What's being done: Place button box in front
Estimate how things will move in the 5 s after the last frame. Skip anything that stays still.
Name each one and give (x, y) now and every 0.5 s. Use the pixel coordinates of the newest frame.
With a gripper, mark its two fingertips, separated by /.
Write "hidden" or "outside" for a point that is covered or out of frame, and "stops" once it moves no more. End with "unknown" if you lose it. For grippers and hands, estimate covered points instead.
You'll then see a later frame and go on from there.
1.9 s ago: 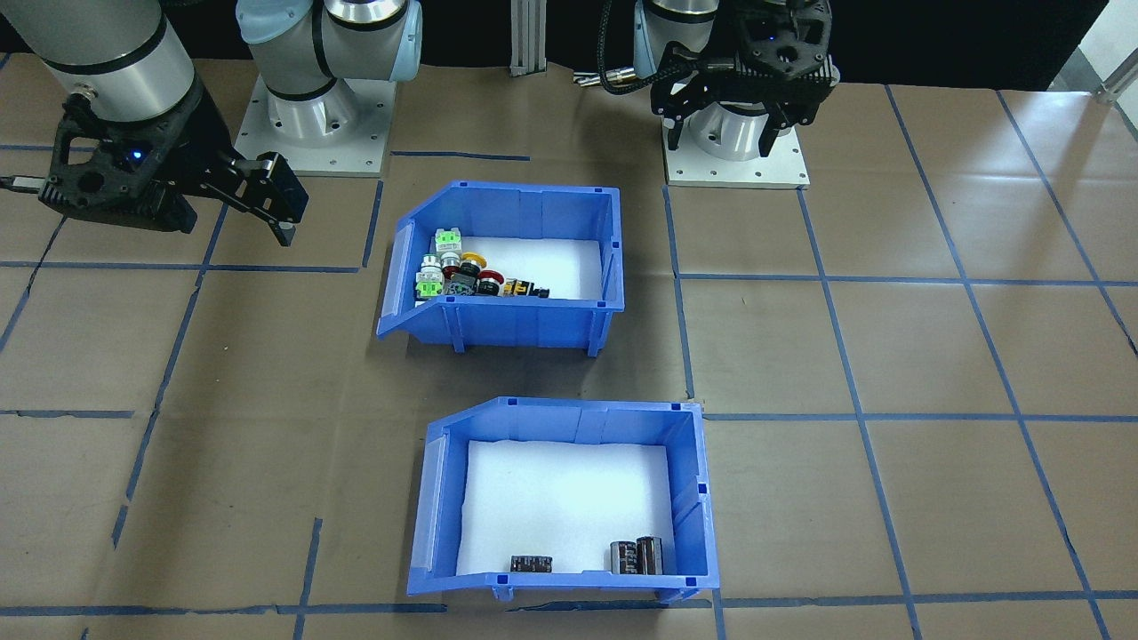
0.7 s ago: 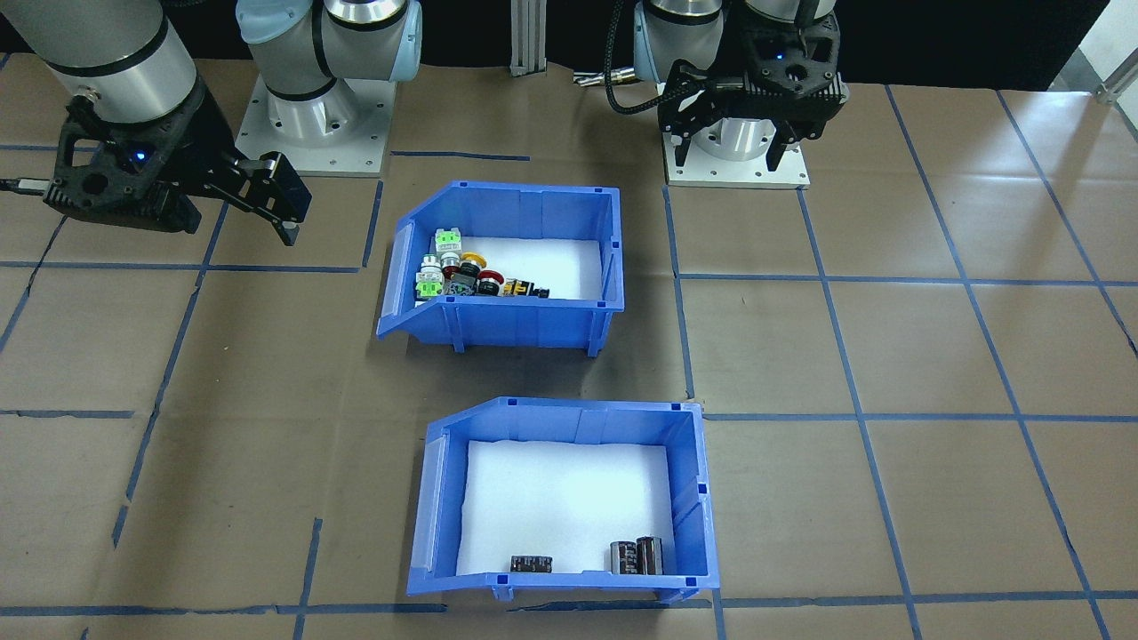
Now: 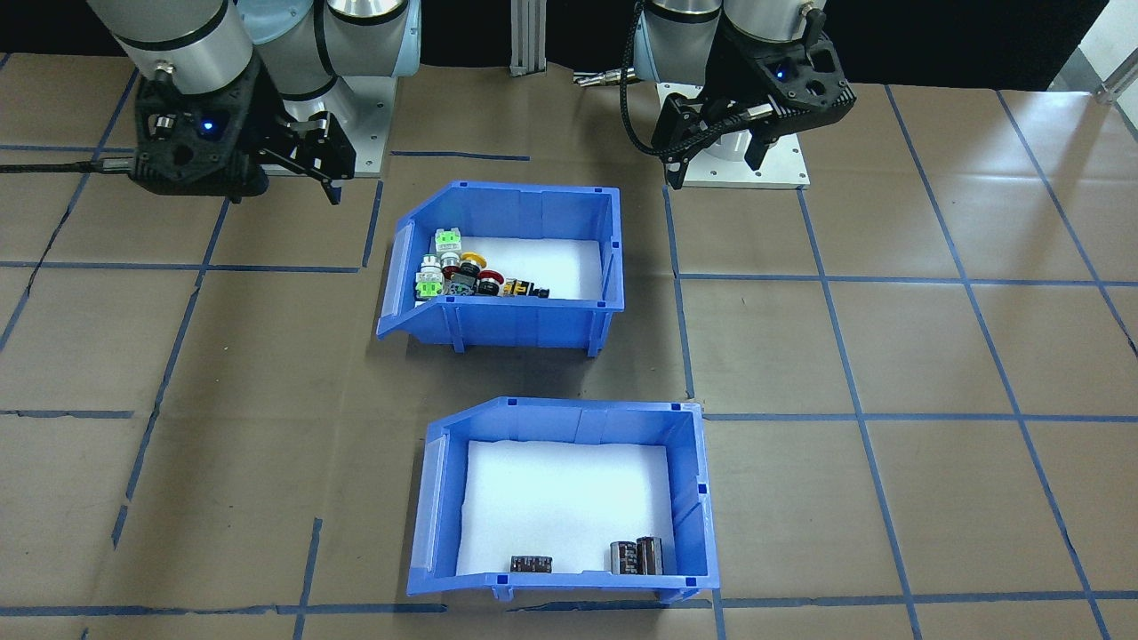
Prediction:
blue bin with push buttons: (505, 267) (505, 267) (505, 267) (505, 267) (505, 267) (505, 267) (505, 267) (505, 267) (504, 267) (512, 266) (547, 259)
blue bin with black capacitors: (564, 500) (564, 500) (564, 500) (564, 500) (564, 500) (564, 500) (564, 500) (564, 500) (564, 500) (543, 509) (484, 535)
robot's left gripper: (746, 163)/(676, 183) (668, 121)/(639, 168) (602, 124)/(595, 175) (574, 134)/(576, 186) (547, 157)/(550, 209) (542, 182)/(546, 230) (538, 183)/(540, 226) (529, 207)/(529, 219) (523, 218)/(523, 218) (522, 214)/(522, 214) (541, 206)/(541, 206)
robot's right gripper: (340, 195)/(249, 195) (405, 171)/(319, 192) (405, 173)/(324, 202) (394, 190)/(319, 233) (444, 251)/(388, 316) (531, 336)/(501, 414) (617, 380)/(610, 453) (603, 383)/(605, 453) (593, 404)/(594, 441) (579, 424)/(579, 424) (556, 435)/(556, 435)

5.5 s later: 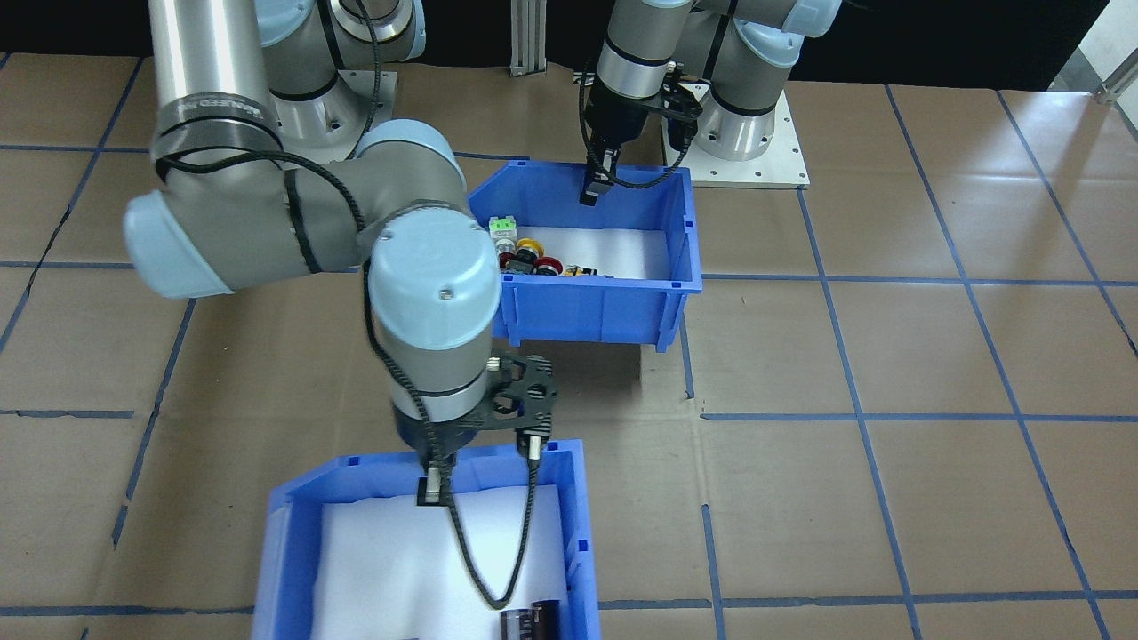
blue bin with push buttons: (580, 252) (565, 349) (551, 446) (533, 535) (488, 563) (474, 571) stops
blue bin with black capacitors: (429, 560) (329, 497) (229, 433) (141, 374) (149, 348) (179, 318) (220, 286) (281, 268) (351, 256) (406, 252) (432, 263)
robot's left gripper: (588, 202)/(588, 202) (641, 240)/(641, 240) (646, 345)/(646, 345) (553, 461)/(553, 461) (502, 485)/(502, 496) (498, 449)/(494, 523) (532, 415)/(523, 490) (684, 363)/(664, 435) (836, 348)/(781, 394) (883, 294)/(800, 310) (861, 219)/(775, 218)
robot's right gripper: (445, 472)/(445, 472) (253, 458)/(253, 458) (174, 360)/(174, 360) (153, 291)/(153, 291) (165, 261)/(165, 262) (176, 251)/(176, 251) (220, 215)/(219, 215) (300, 195)/(300, 195) (364, 182)/(364, 183) (429, 194)/(429, 194) (459, 206)/(458, 207)

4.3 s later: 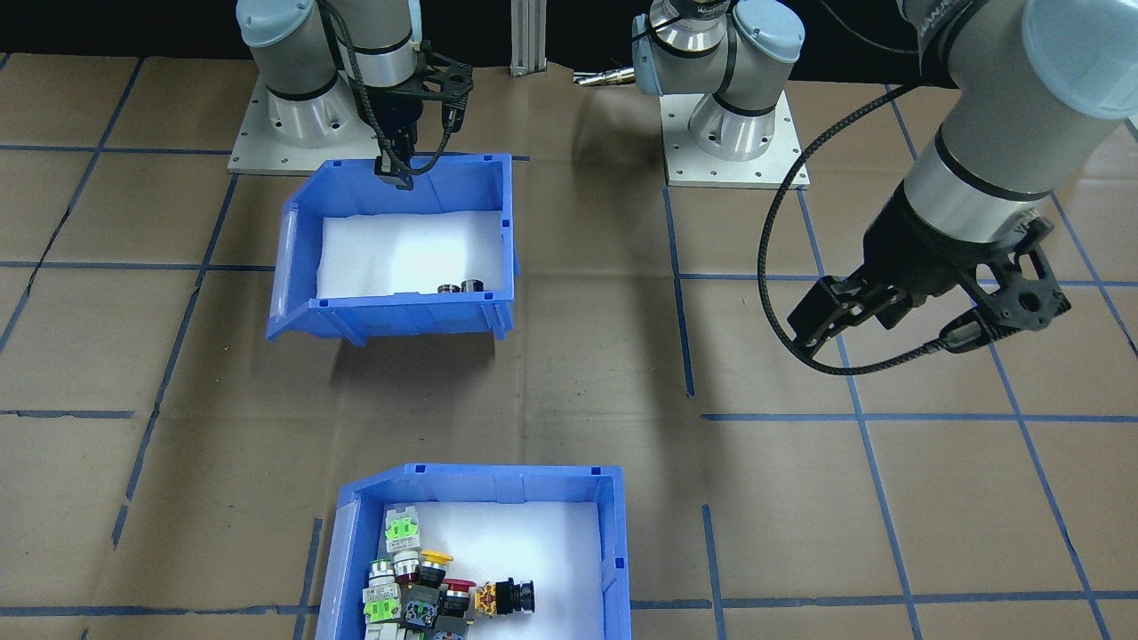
blue bin with black capacitors: (396, 249) (423, 259) (449, 269) (464, 276) stops
robot's left gripper: (879, 323)/(804, 351) (868, 229)/(781, 231) (858, 221)/(773, 219) (849, 217)/(761, 211) (830, 209)/(741, 201) (829, 207)/(740, 198) (830, 206)/(740, 198) (830, 208)/(741, 199) (830, 206)/(741, 198) (830, 216)/(741, 208) (828, 222)/(740, 214)
robot's right gripper: (406, 185)/(406, 186) (454, 204)/(454, 205) (470, 203)/(468, 220) (485, 184)/(475, 229) (484, 183)/(472, 229) (438, 202)/(406, 252) (351, 239)/(274, 281) (313, 277)/(221, 288) (302, 273)/(211, 270) (303, 254)/(216, 242) (294, 253)/(206, 239)

